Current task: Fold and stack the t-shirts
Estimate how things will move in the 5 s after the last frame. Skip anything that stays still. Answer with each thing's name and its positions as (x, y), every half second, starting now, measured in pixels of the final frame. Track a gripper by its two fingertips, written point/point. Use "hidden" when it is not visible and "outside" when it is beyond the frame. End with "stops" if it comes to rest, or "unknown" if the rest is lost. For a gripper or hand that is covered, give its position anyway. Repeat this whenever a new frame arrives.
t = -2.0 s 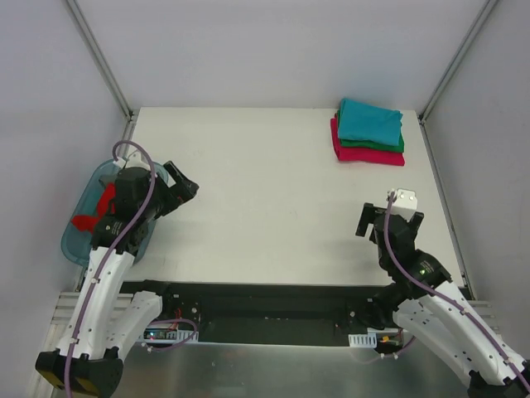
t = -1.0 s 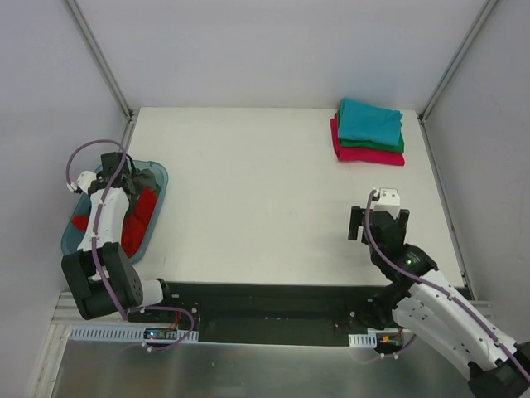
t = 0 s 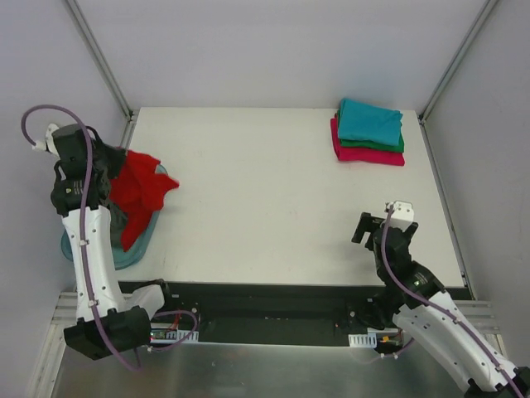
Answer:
red t-shirt: (139, 191) (205, 144) (294, 207) (294, 222) (294, 222) (292, 221) (287, 219) (284, 220) (283, 221) (283, 221) (285, 213)
robot's left gripper: (124, 152)/(124, 151) (227, 96)/(228, 96) (219, 149)/(248, 155) (203, 223)/(230, 217) (221, 261)/(239, 255) (241, 250)/(242, 250) (201, 226)/(202, 226) (198, 228)/(199, 228) (197, 229)/(198, 228) (197, 231)/(198, 230) (196, 219)/(197, 218)
robot's right gripper: (361, 223)/(391, 228) (356, 223)/(385, 228) (352, 226)/(381, 230) (349, 227)/(378, 232) (349, 227)/(377, 231) (346, 230)/(374, 234) (336, 219)/(365, 222) (326, 207)/(350, 206) (326, 207)/(344, 205) (327, 201)/(335, 200) (340, 182)/(340, 182)

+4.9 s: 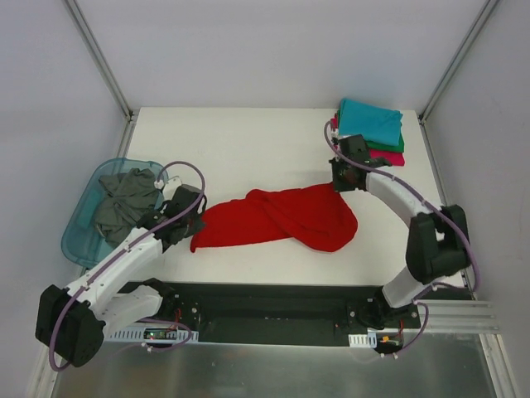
red t-shirt: (285, 217) (289, 182) (305, 211) (306, 224) (301, 220) stops
robot's left gripper: (195, 224)/(196, 224) (165, 164)/(166, 163) (132, 163)/(133, 162) (182, 198)/(204, 186) (180, 209)/(206, 195) (186, 220)/(202, 208) (192, 220)/(201, 212) (202, 211)/(202, 210) (199, 206)/(200, 206) stops
robot's right gripper: (337, 188)/(337, 188) (384, 146)/(384, 146) (451, 149)/(451, 149) (373, 170)/(388, 171) (375, 184)/(405, 194) (357, 218)/(382, 229) (354, 229)/(377, 241) (356, 231)/(380, 244) (338, 260)/(365, 271) (341, 258)/(364, 267) (345, 257)/(355, 261)

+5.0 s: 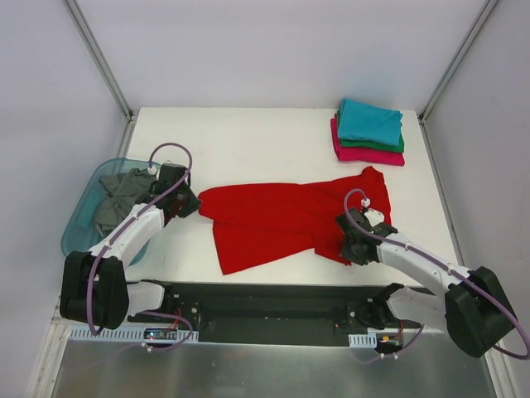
red t-shirt: (301, 219) (297, 216) (319, 167) (313, 186) (288, 197) (286, 212) (285, 226) (287, 235) (287, 240) stops
robot's left gripper: (198, 206)/(199, 205) (196, 172)/(197, 171) (157, 108)/(158, 107) (93, 104)/(94, 104) (159, 102)/(160, 101) (205, 165)/(206, 165) (203, 159)/(203, 159) (196, 181)/(197, 180) (183, 207)/(203, 196) (204, 185)/(230, 175) (199, 200)/(223, 189)
robot's right gripper: (346, 256)/(352, 259) (359, 209)/(360, 209) (443, 128)/(444, 129) (497, 124)/(498, 124) (414, 83)/(415, 83) (344, 155)/(344, 155) (346, 163)/(346, 163) (353, 199)/(354, 199) (344, 228)/(368, 237) (347, 188)/(368, 191) (348, 195)/(361, 193)

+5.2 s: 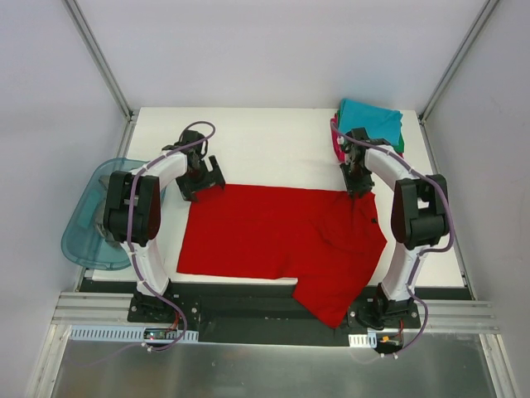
red t-shirt: (287, 240) (287, 239) (287, 238) (286, 238) (286, 238) (286, 238) (287, 239) (287, 236) (287, 231) (290, 219) (291, 217)
robot's left gripper: (198, 200)/(223, 189) (195, 201)/(219, 189) (195, 201)/(219, 189) (195, 194)/(219, 182) (200, 204)/(224, 193) (199, 204)/(223, 193) (199, 204)/(223, 193) (199, 204)/(223, 193) (199, 199)/(223, 188) (201, 179)/(225, 168) (186, 229)/(212, 215)
robot's right gripper: (354, 197)/(360, 196) (369, 180)/(369, 180) (374, 179)/(384, 189) (360, 211)/(376, 219) (357, 227)/(368, 232) (361, 223)/(362, 224) (370, 231)/(371, 231) (351, 208)/(375, 220) (339, 185)/(360, 196) (346, 169)/(368, 179) (356, 208)/(385, 216)

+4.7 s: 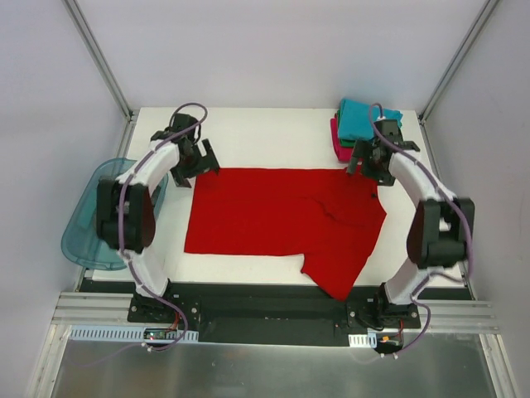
red t-shirt: (291, 217) (291, 217) (291, 217) (291, 217) (291, 217) (290, 215) (290, 210) (289, 202) (289, 198) stops
robot's left gripper: (192, 185)/(218, 174) (179, 252)/(200, 239) (181, 254)/(189, 246) (185, 248)/(188, 246) (187, 244)/(188, 244) (187, 244)/(188, 243) (189, 232)/(190, 231) (192, 214)/(193, 214) (192, 206)/(193, 206) (183, 218)/(184, 217) (187, 204)/(187, 203)
robot's right gripper: (351, 175)/(377, 183) (356, 228)/(385, 236) (351, 241)/(379, 246) (327, 277)/(356, 270) (321, 294)/(340, 284) (335, 281)/(336, 281) (340, 241)/(340, 241) (349, 207)/(349, 207) (346, 190)/(346, 190) (346, 190)/(346, 190) (344, 182)/(345, 181)

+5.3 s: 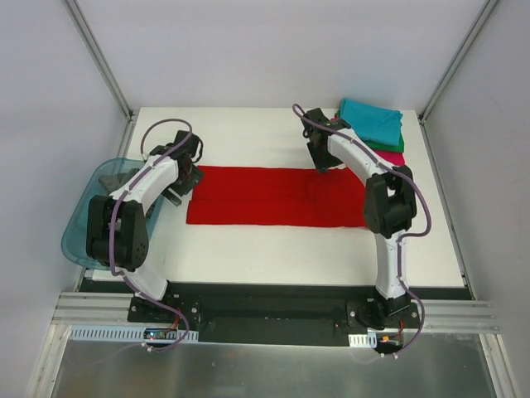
red t-shirt: (286, 197) (286, 197) (270, 205) (256, 206) (261, 201) (266, 202) stops
robot's left gripper: (179, 202)/(194, 185) (204, 182)/(228, 166) (210, 208)/(233, 194) (212, 255)/(236, 239) (256, 256)/(281, 242) (265, 250)/(293, 243) (207, 267)/(233, 259) (221, 278)/(232, 275) (229, 277)/(230, 277) (229, 277)/(229, 277) (234, 253)/(235, 253)
robot's right gripper: (331, 171)/(347, 164) (325, 197)/(352, 196) (308, 202)/(332, 206) (268, 159)/(288, 161) (269, 136)/(286, 145) (273, 128)/(291, 133) (289, 215)/(312, 206) (288, 275)/(312, 262) (286, 283)/(305, 274) (295, 279)/(296, 279) (296, 262)/(296, 262)

